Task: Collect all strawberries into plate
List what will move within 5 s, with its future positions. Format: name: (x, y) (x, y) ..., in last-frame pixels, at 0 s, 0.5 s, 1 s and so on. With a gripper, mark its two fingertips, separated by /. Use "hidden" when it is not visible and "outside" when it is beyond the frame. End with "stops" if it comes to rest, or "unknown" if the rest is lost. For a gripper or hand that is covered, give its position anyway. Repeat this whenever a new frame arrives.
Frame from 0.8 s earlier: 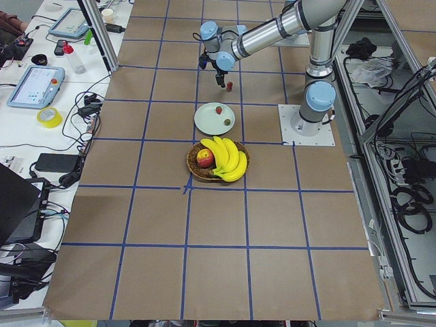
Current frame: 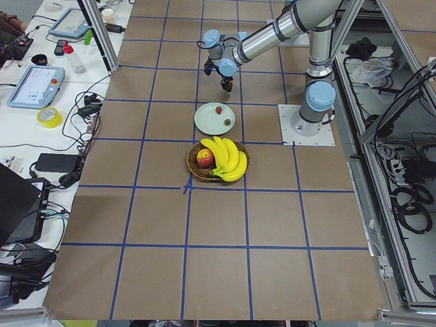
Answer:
red strawberry: (230, 86) (224, 84) (219, 82) (214, 83) (209, 96) (203, 110) (203, 118) (204, 124) (206, 125) stops
robot's left gripper: (229, 92)/(231, 81) (229, 91)/(230, 84) (228, 89)/(229, 85) (212, 87)/(213, 82) (202, 106)/(202, 100) (204, 117)/(203, 111) (208, 119)/(206, 107) (202, 111)/(200, 97) (200, 95)/(198, 80) (204, 81)/(201, 67) (209, 65)/(205, 52)

